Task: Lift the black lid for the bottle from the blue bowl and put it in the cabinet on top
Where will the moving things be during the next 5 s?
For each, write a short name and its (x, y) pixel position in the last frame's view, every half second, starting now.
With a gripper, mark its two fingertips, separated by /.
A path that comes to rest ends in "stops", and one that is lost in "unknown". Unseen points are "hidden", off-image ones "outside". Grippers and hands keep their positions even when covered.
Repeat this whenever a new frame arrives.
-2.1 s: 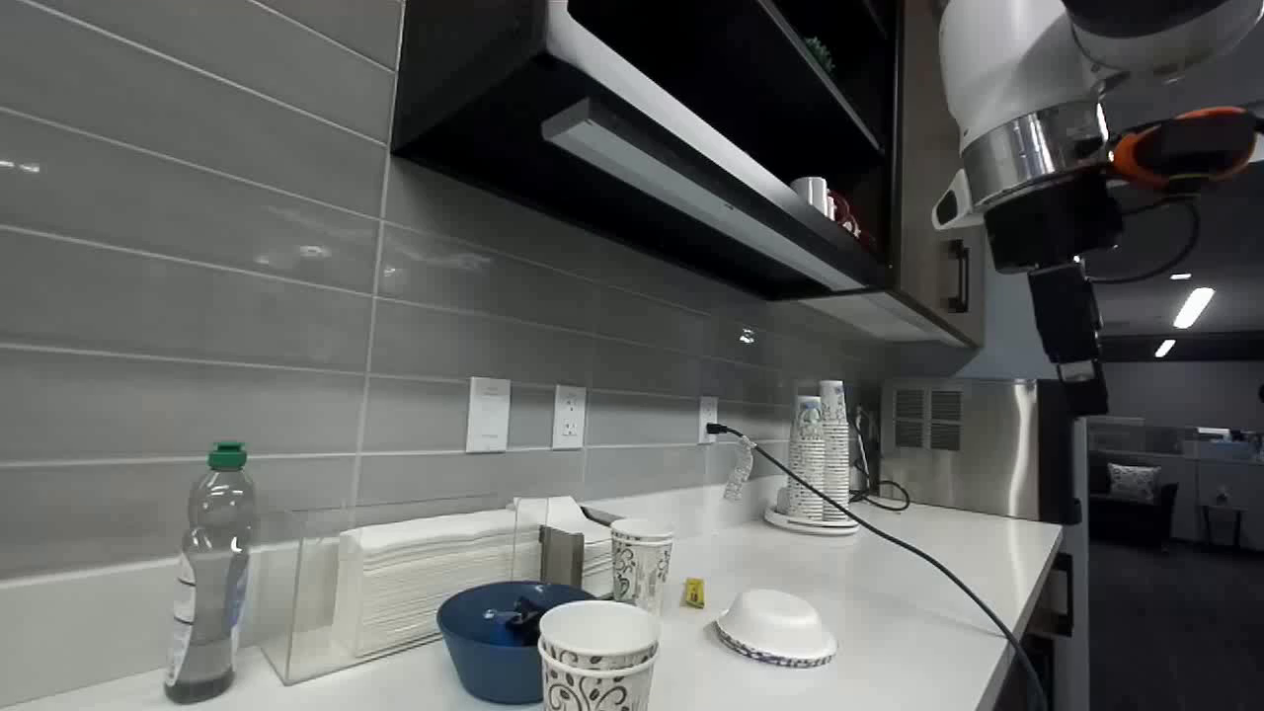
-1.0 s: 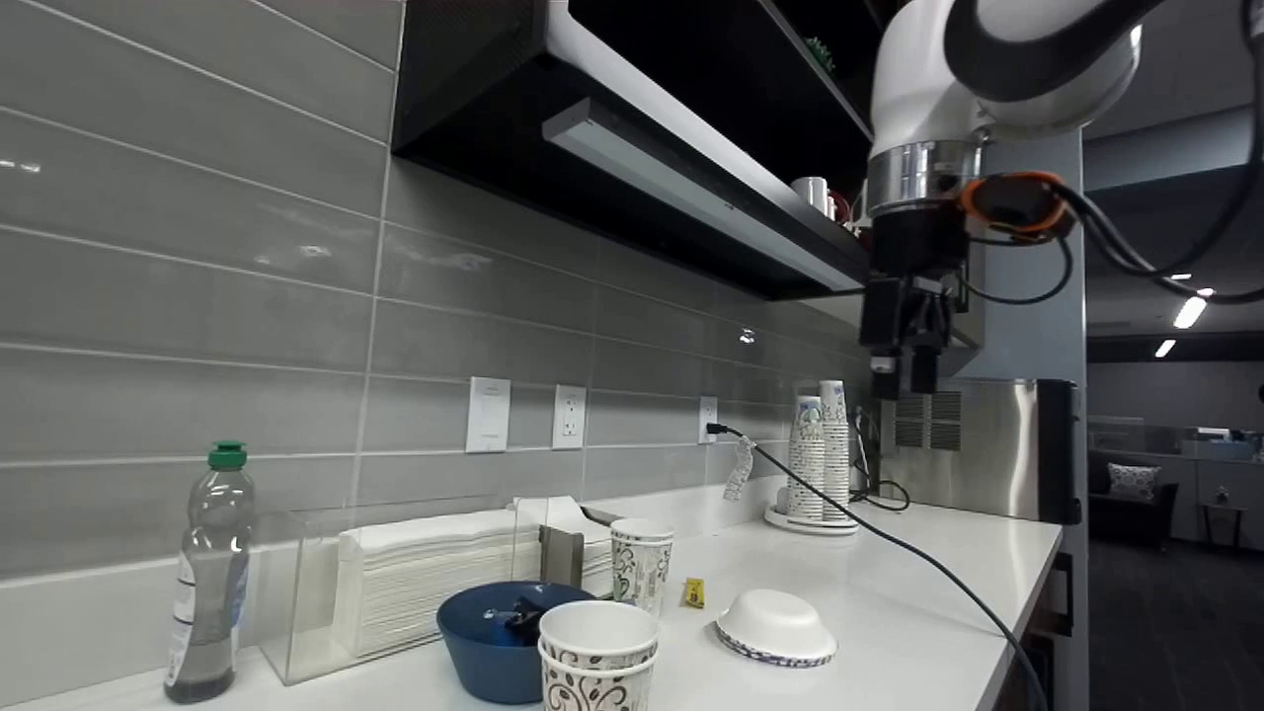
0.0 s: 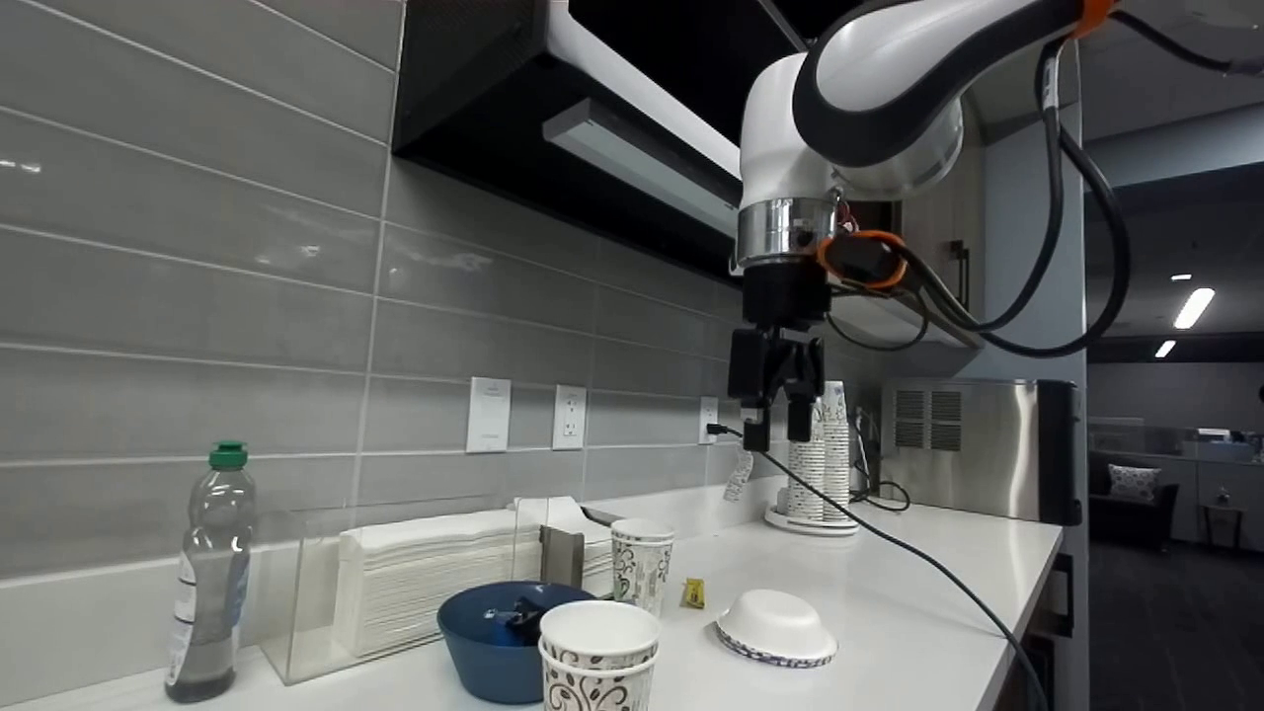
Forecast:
black bottle lid: (529, 618) (529, 618) (529, 618) (529, 618) (529, 618) (529, 618) (529, 618) (529, 613) (551, 566) (574, 520) (606, 478)
gripper: (797, 441)/(756, 451) (706, 502)/(655, 512) (652, 526)/(598, 534) (627, 529)/(572, 533) (585, 547)/(531, 551) (567, 587)/(512, 593) (563, 617)/(528, 622) (542, 619)/(531, 621) (537, 545)/(528, 544) (557, 500)/(548, 498) (609, 487)/(599, 484)

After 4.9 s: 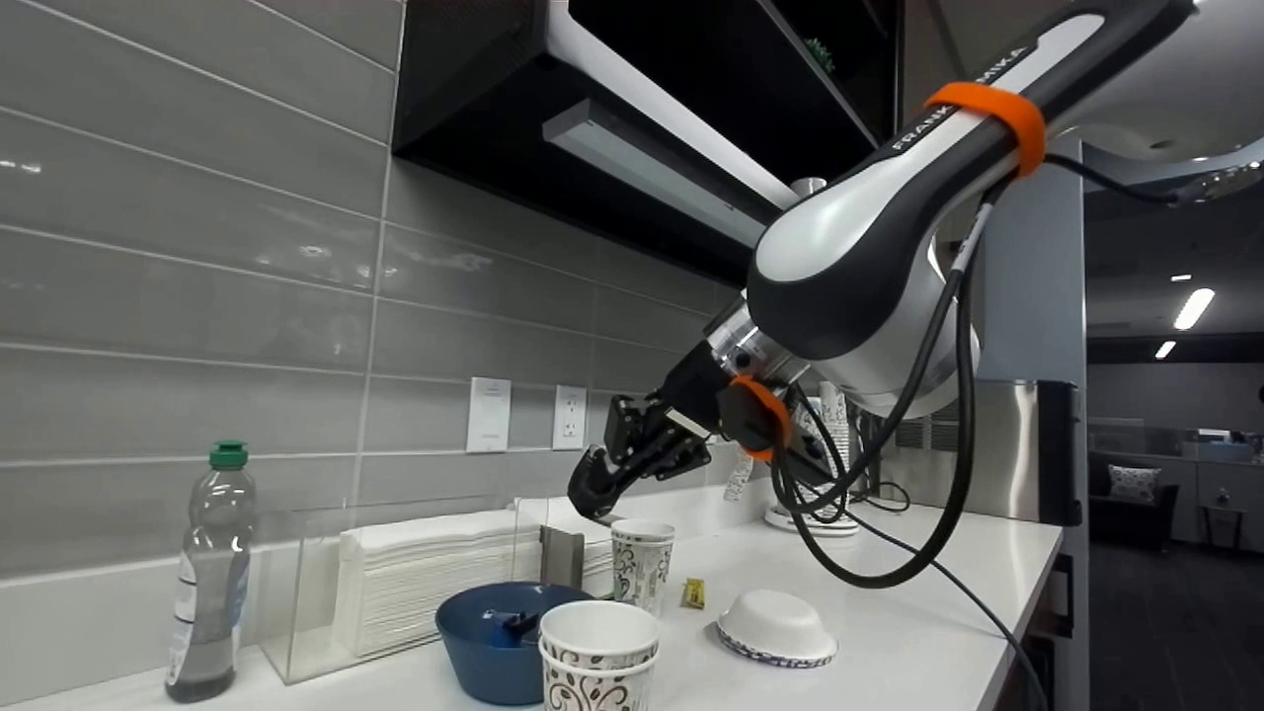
black bottle lid: (591, 486) (706, 424) (796, 326) (834, 257) (845, 217) (880, 132) (852, 126) (823, 81) (785, 73) (746, 81) (707, 92)
gripper: (606, 489)/(596, 486) (719, 444)/(711, 440) (810, 332)/(802, 327) (847, 263)/(839, 258) (857, 218)/(850, 213) (892, 134)/(887, 128) (869, 134)/(865, 127) (839, 86)/(835, 79) (799, 79)/(796, 72) (740, 95)/(737, 89) (708, 111)/(705, 106)

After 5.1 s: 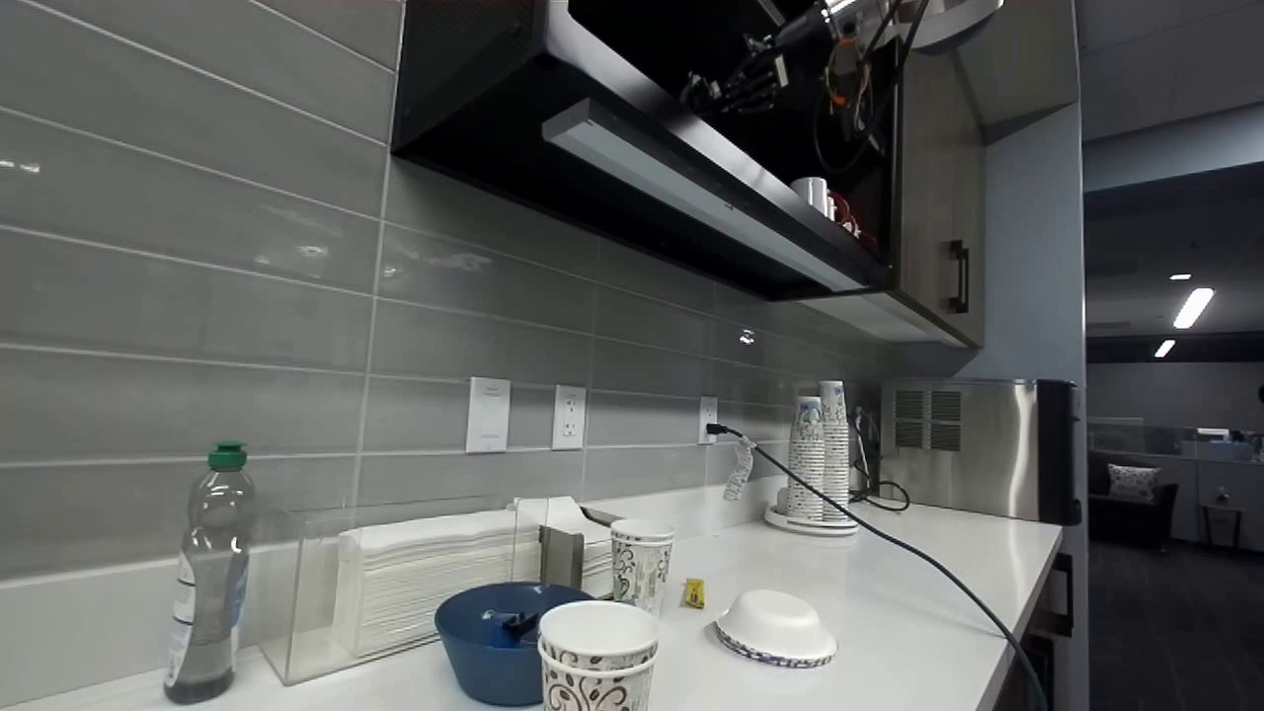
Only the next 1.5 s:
gripper: (701, 113)/(698, 108) (699, 121)/(688, 100) (746, 83)/(736, 39) (839, 48)/outside

